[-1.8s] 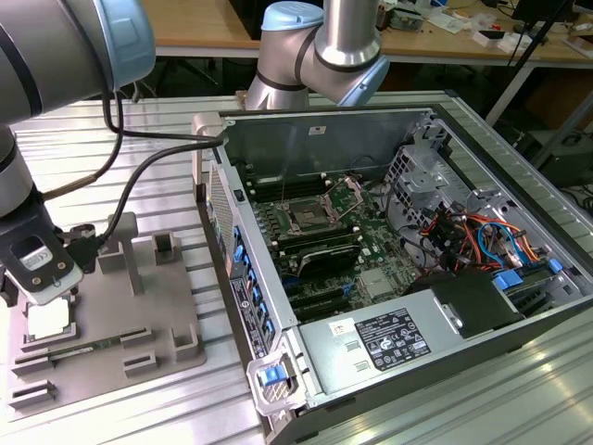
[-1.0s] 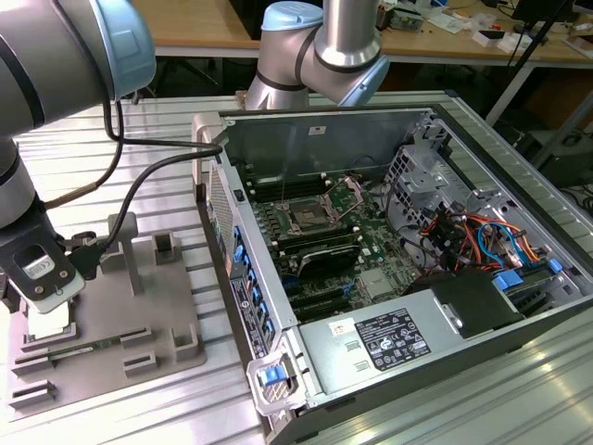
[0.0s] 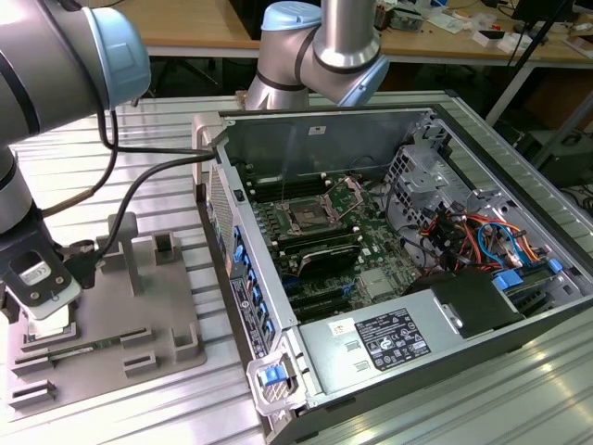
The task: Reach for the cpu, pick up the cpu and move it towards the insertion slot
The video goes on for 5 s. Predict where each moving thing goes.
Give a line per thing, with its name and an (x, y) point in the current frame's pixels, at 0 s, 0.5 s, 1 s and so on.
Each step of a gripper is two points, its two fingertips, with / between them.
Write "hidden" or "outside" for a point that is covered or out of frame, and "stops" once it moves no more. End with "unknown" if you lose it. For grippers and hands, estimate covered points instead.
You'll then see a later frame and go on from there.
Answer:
gripper: (78, 306)/(25, 318) (79, 309)/(27, 322) (80, 311)/(28, 324) (83, 311)/(26, 326) (85, 314)/(28, 329) (84, 314)/(28, 329) (83, 315)/(28, 330) (81, 316)/(32, 329) stops

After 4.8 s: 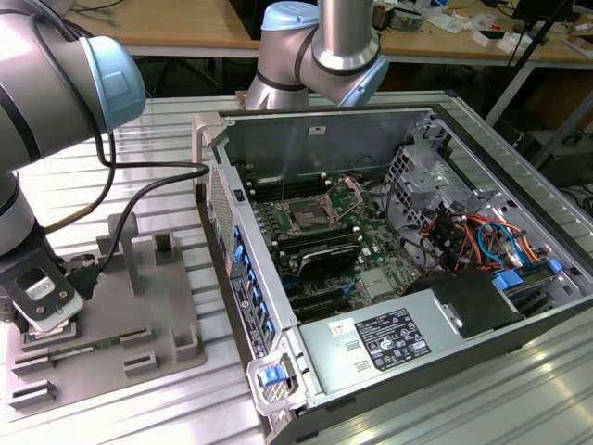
silver square CPU: (48, 318) (47, 316) (46, 314) (45, 313) (44, 311) (42, 309) (41, 308) (40, 307) (38, 305) stops
gripper: (77, 317)/(37, 328) (75, 316)/(35, 326) (74, 313)/(33, 324) (74, 313)/(33, 324) (73, 311)/(31, 322) (72, 310)/(30, 320) (70, 307)/(28, 318) (70, 307)/(27, 318) (69, 305)/(26, 316) stops

